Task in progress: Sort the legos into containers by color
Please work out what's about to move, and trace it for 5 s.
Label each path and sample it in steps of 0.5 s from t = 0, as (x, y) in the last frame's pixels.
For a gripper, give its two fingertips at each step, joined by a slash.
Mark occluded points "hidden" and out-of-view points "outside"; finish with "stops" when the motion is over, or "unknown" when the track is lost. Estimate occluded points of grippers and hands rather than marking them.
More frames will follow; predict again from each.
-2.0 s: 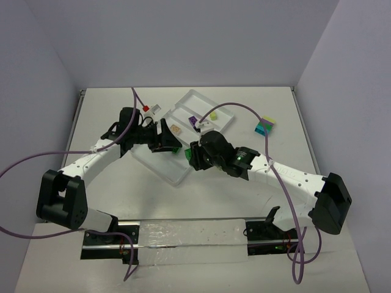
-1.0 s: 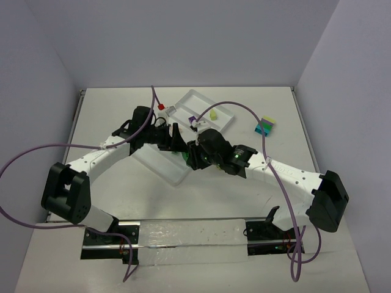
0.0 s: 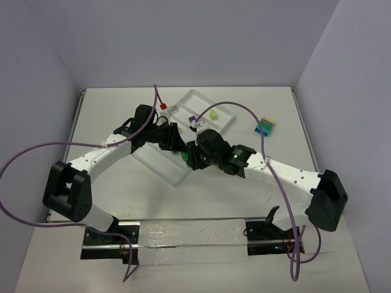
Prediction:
small green square brick: (184, 156) (185, 154) (185, 154) (185, 154) (175, 147) (163, 139) (158, 138) (157, 138) hidden hidden hidden
green sloped brick: (186, 159) (187, 157) (187, 157) (188, 157) (189, 157) (190, 155) (191, 155) (194, 150) (194, 144) (191, 142) (191, 141)
narrow green brick: (188, 162) (189, 162) (189, 162) (190, 161) (191, 160) (192, 160) (192, 159) (194, 152) (191, 138) (188, 136) (187, 135)
robot's left gripper: (185, 150)/(188, 150) (184, 149)/(190, 149) (182, 149)/(191, 149) (186, 153)/(191, 152) (180, 146)/(184, 145) (155, 139)/(160, 137) (147, 141)/(163, 134) (155, 132)/(169, 126) (176, 145)/(183, 140) (184, 145)/(186, 141) (187, 144)/(188, 140)
robot's right gripper: (188, 162)/(195, 159) (189, 161)/(195, 158) (189, 160)/(196, 157) (190, 160)/(197, 157) (190, 159)/(197, 156) (191, 158)/(198, 156) (191, 158)/(198, 155) (196, 147)/(203, 146) (191, 138)/(196, 140) (189, 137)/(193, 139) (188, 137)/(192, 139)

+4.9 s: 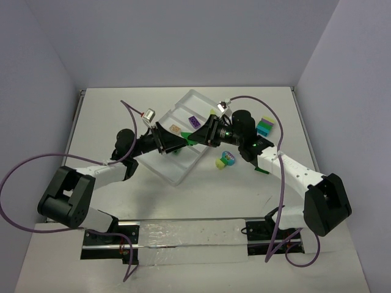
green sloped brick: (191, 142) (191, 140) (191, 142) (192, 143) (192, 145) (181, 142) (166, 135) (160, 139) (161, 143) stops
narrow green brick: (187, 136) (186, 134) (187, 136) (187, 137) (188, 135) (193, 130) (193, 139) (188, 153) (189, 159) stops
robot's left gripper: (186, 143)/(186, 140) (188, 141)/(188, 140) (188, 143)/(187, 141) (188, 145)/(188, 143) (187, 145)/(187, 143) (184, 150)/(185, 149) (156, 133)/(161, 130) (156, 142)/(162, 139) (154, 137)/(170, 131) (150, 119)/(168, 114) (150, 128)/(168, 124)
robot's right gripper: (189, 137)/(192, 139) (188, 136)/(191, 138) (188, 137)/(192, 139) (186, 135)/(192, 137) (187, 135)/(191, 137) (191, 126)/(194, 128) (200, 132)/(206, 133) (182, 149)/(188, 149) (179, 144)/(194, 144) (223, 136)/(241, 139) (249, 146)/(265, 155)

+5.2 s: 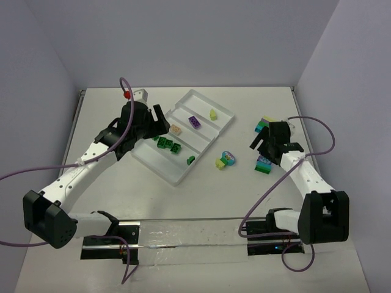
teal rounded printed brick: (229, 158) (229, 158) (224, 153) (217, 150) (212, 150) (210, 153) stops
green square brick: (224, 161) (224, 161) (221, 157) (217, 154) (216, 153) (215, 155) stops
robot's left gripper: (151, 129)/(169, 125) (154, 132)/(171, 128) (154, 131)/(171, 128) (155, 132)/(172, 128) (156, 132)/(173, 129) (159, 134)/(176, 131) (162, 136)/(179, 133) (166, 136)/(182, 134) (168, 139)/(184, 136) (170, 140)/(186, 137) (171, 140)/(187, 138)
robot's right gripper: (253, 147)/(268, 157) (225, 154)/(239, 161) (218, 150)/(233, 159) (213, 149)/(229, 156) (210, 149)/(227, 152) (208, 156)/(225, 155) (204, 157)/(222, 155) (212, 157)/(228, 152) (211, 158)/(226, 152) (211, 161)/(225, 153) (210, 160)/(221, 153)

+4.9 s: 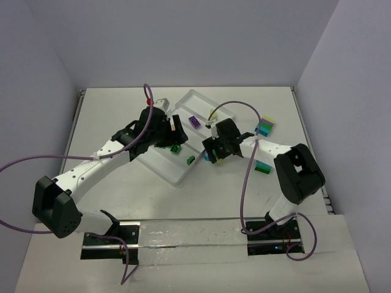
teal rounded printed brick: (208, 154) hidden hidden (220, 140) (218, 143) (217, 143) (217, 143) (217, 144) (217, 145) stops
green square brick: (214, 156) hidden hidden (221, 145) (221, 146) hidden hidden hidden hidden (223, 144) (222, 147)
lime square brick: (218, 159) (216, 158) (214, 157) (219, 152) (222, 150) hidden hidden hidden hidden hidden (225, 149)
robot's left gripper: (171, 140)/(187, 138) (172, 140)/(188, 138) (173, 141)/(189, 139) (174, 142)/(190, 140) (174, 142)/(190, 140) (175, 142)/(192, 140) (176, 143)/(192, 141) (176, 142)/(192, 141) (176, 142)/(192, 141) (176, 143)/(192, 141) (182, 150)/(198, 149)
robot's right gripper: (210, 159)/(222, 152) (208, 166)/(219, 159) (208, 165)/(221, 159) (217, 154)/(234, 152) (219, 147)/(236, 147) (219, 150)/(236, 149) (220, 151)/(232, 151) (224, 149)/(233, 150) (225, 147)/(232, 148) (226, 147)/(232, 148) (220, 146)/(233, 147)

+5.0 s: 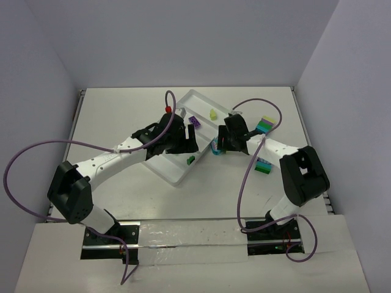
teal rounded printed brick: (216, 147) (216, 148) (218, 147) (221, 147) (225, 146) (226, 146) (227, 146) (229, 148) stops
robot's right gripper: (219, 146)/(232, 147) (211, 144)/(229, 144) (213, 146)/(232, 145) (223, 148)/(242, 148) (219, 141)/(238, 142) (223, 139)/(241, 145) (224, 139)/(239, 147) (228, 141)/(243, 149) (224, 141)/(240, 148) (226, 147)/(243, 152) (223, 146)/(241, 148)

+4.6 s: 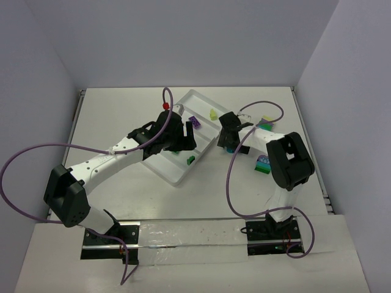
teal rounded printed brick: (231, 148) (232, 148) (233, 148) (232, 150) (217, 155) (211, 157) (211, 157) (211, 157) (219, 159) (227, 162) (226, 149)
green square brick: hidden hidden hidden hidden (212, 150) (208, 151) (208, 151) (207, 150) (202, 131) (195, 131) (190, 130)
lime square brick: hidden hidden hidden hidden (210, 145) (206, 146) (205, 147) (204, 145) (199, 127) (193, 127) (189, 126)
robot's left gripper: (179, 145)/(195, 145) (179, 145)/(195, 145) (179, 145)/(195, 145) (179, 147)/(195, 146) (172, 138)/(184, 132) (194, 142)/(201, 137) (205, 149)/(209, 145) (204, 147)/(206, 144) (198, 130)/(200, 127) (192, 132)/(195, 130) (187, 129)/(191, 126)
robot's right gripper: (225, 146)/(243, 151) (223, 145)/(241, 147) (226, 146)/(241, 146) (226, 145)/(239, 145) (214, 149)/(226, 148) (205, 154)/(216, 150) (205, 154)/(216, 150) (205, 153)/(217, 149) (213, 156)/(226, 154) (223, 159)/(236, 159) (221, 148)/(236, 149)

